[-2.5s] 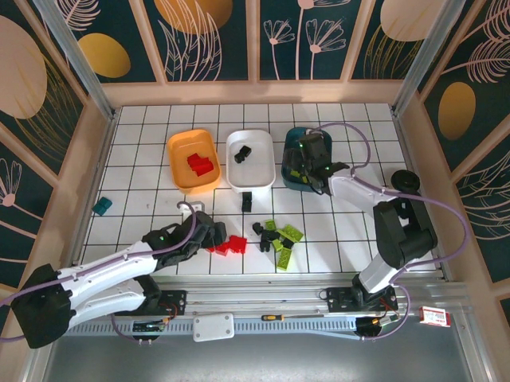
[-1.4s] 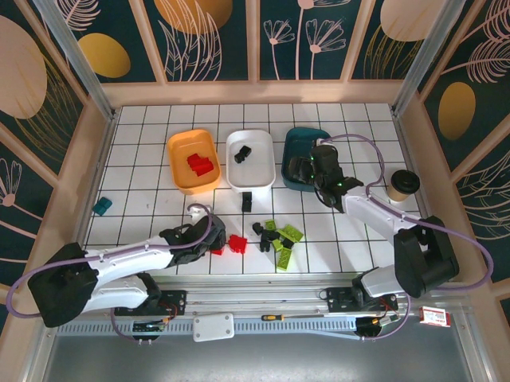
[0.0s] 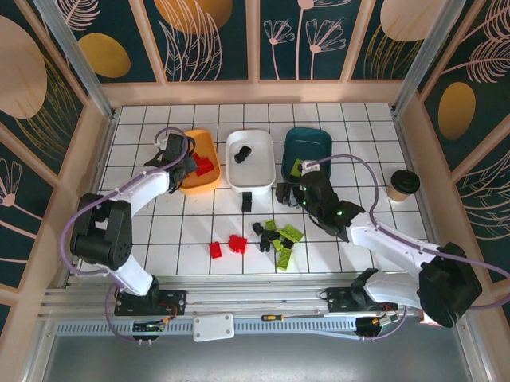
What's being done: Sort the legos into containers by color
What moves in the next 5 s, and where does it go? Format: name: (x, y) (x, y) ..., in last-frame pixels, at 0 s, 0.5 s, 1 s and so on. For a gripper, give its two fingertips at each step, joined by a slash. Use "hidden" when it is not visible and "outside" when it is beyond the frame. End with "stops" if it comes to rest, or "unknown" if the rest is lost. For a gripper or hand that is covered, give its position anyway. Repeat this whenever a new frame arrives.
red lego brick: (215, 250) (215, 250) (215, 250) hidden hidden hidden hidden (178, 177) stops
robot's left gripper: (180, 162)/(184, 160) (167, 155)/(191, 140) (150, 177)/(173, 161) (150, 183)/(173, 167) (150, 184)/(173, 168) (150, 192)/(172, 175) (154, 194)/(176, 178) (184, 204)/(207, 194) (219, 234)/(235, 232) (228, 239)/(238, 238) (227, 237)/(231, 236)
robot's right gripper: (280, 181)/(298, 184) (255, 209)/(274, 205) (203, 241)/(221, 230) (204, 249)/(215, 241) (208, 228)/(215, 223) (185, 161)/(192, 159) (172, 154)/(186, 153) (209, 164)/(225, 163) (255, 178)/(270, 180) (260, 173)/(275, 175) (263, 172)/(279, 174)

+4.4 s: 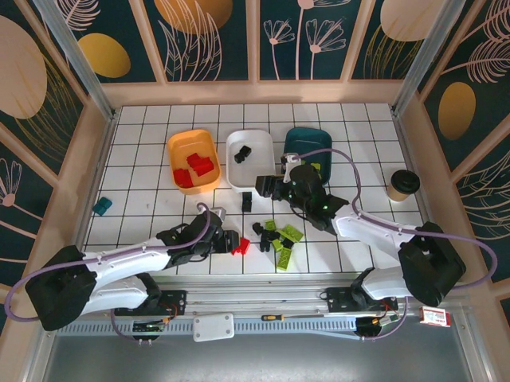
red lego brick: (234, 246) hidden hidden (201, 178) hidden hidden (201, 178) (201, 178) hidden hidden (201, 178)
robot's left gripper: (227, 238)/(238, 236) (229, 240)/(234, 240) (197, 186)/(202, 185) (194, 165)/(201, 163) (196, 159)/(222, 153) (232, 222)/(258, 225) (239, 239)/(254, 242) (237, 234)/(244, 235) (181, 161)/(188, 158) (179, 148)/(191, 142) (181, 150)/(206, 138)
robot's right gripper: (259, 174)/(274, 176) (263, 173)/(278, 175) (267, 174)/(283, 176) (274, 176)/(290, 178) (277, 176)/(293, 179) (278, 183)/(295, 185) (279, 183)/(296, 187) (280, 184)/(297, 187) (280, 184)/(298, 187) (281, 187)/(298, 191) (273, 199)/(291, 201)

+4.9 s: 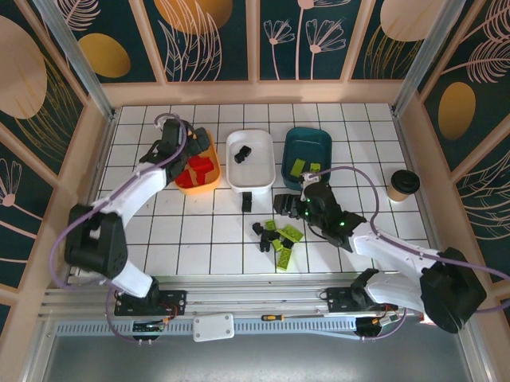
small black lego brick: (246, 207) hidden hidden hidden hidden (241, 177) stops
robot's left gripper: (176, 146)/(201, 133) (182, 193)/(203, 180) (181, 199)/(201, 186) (183, 203)/(203, 190) (186, 207)/(206, 195) (204, 212)/(226, 205) (243, 217)/(264, 218) (236, 222)/(251, 222) (204, 220)/(230, 216) (187, 213)/(215, 206) (178, 212)/(206, 203)
robot's right gripper: (277, 194)/(294, 197) (242, 204)/(261, 204) (240, 204)/(252, 205) (240, 202)/(246, 201) (240, 159)/(247, 160) (242, 159)/(261, 161) (267, 171)/(286, 175) (273, 173)/(291, 177) (243, 219)/(262, 213) (227, 229)/(245, 220) (231, 232)/(237, 229)

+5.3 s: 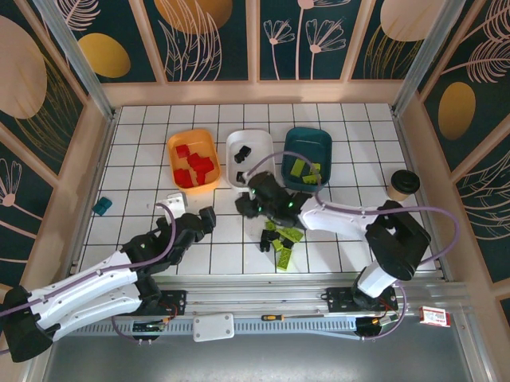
small black lego brick: (265, 246) (265, 246) (265, 246) hidden hidden hidden hidden hidden (264, 171) stops
long green lego brick: (287, 236) (287, 236) (287, 236) (287, 236) (287, 235) (288, 234) (288, 234) (288, 234) hidden hidden (286, 221)
robot's left gripper: (177, 214)/(205, 206) (191, 217)/(218, 212) (226, 225)/(250, 227) (256, 239)/(275, 246) (265, 242)/(275, 246) (251, 236)/(258, 238) (240, 167)/(246, 167) (247, 158)/(256, 158) (239, 153)/(264, 152) (221, 187)/(248, 186) (217, 190)/(243, 187)
robot's right gripper: (237, 199)/(244, 197) (237, 157)/(252, 158) (248, 155)/(266, 157) (274, 173)/(292, 176) (284, 171)/(303, 176) (289, 168)/(307, 173) (293, 171)/(310, 177) (292, 195)/(310, 200) (282, 222)/(295, 223) (281, 231)/(289, 230) (283, 224)/(285, 224)

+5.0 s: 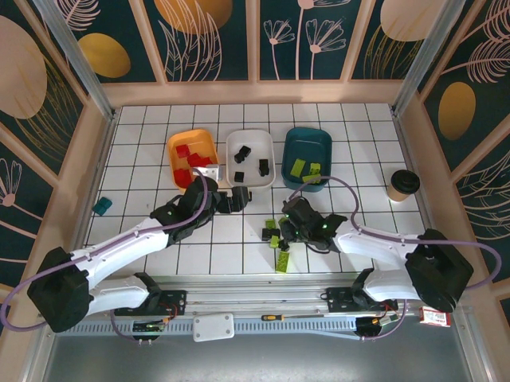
long green lego brick: (285, 225) (301, 166) (306, 162) (305, 169) (305, 169) (305, 169) (305, 169) (305, 169) hidden (307, 169) (307, 169)
long green lego brick: hidden (294, 232) (294, 232) (294, 232) hidden hidden hidden (299, 173) hidden (298, 173) (298, 173)
robot's left gripper: (218, 190)/(243, 187) (212, 201)/(238, 198) (210, 207)/(235, 203) (209, 210)/(234, 205) (209, 212)/(234, 207) (209, 212)/(234, 208) (211, 214)/(236, 209) (214, 214)/(239, 210) (231, 216)/(256, 217) (261, 211)/(284, 217) (267, 219)/(282, 223)
robot's right gripper: (283, 225)/(286, 225) (303, 164)/(305, 165) (297, 151)/(310, 156) (283, 182)/(300, 185) (284, 224)/(303, 225) (294, 224)/(302, 225) (298, 170)/(305, 171) (292, 154)/(307, 159) (283, 164)/(301, 168) (299, 187)/(318, 191) (305, 190)/(323, 196)

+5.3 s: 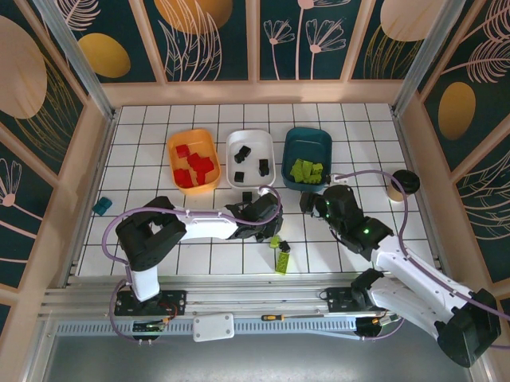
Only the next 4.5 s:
small black lego brick: (284, 247) (284, 247) (284, 247) (284, 247) hidden hidden hidden hidden (245, 166) (245, 166)
robot's left gripper: (268, 217)/(278, 219) (274, 194)/(283, 196) (294, 154)/(303, 155) (292, 148)/(316, 150) (260, 153)/(288, 153) (236, 178)/(263, 177) (220, 188)/(247, 186) (206, 206)/(232, 203) (209, 212)/(235, 209) (208, 212)/(234, 209)
robot's right gripper: (306, 191)/(324, 196) (311, 190)/(329, 196) (313, 197)/(330, 203) (306, 203)/(324, 209) (278, 237)/(293, 236) (279, 244)/(288, 243) (284, 209)/(290, 209) (249, 157)/(254, 158) (241, 150)/(256, 151) (249, 193)/(266, 192)

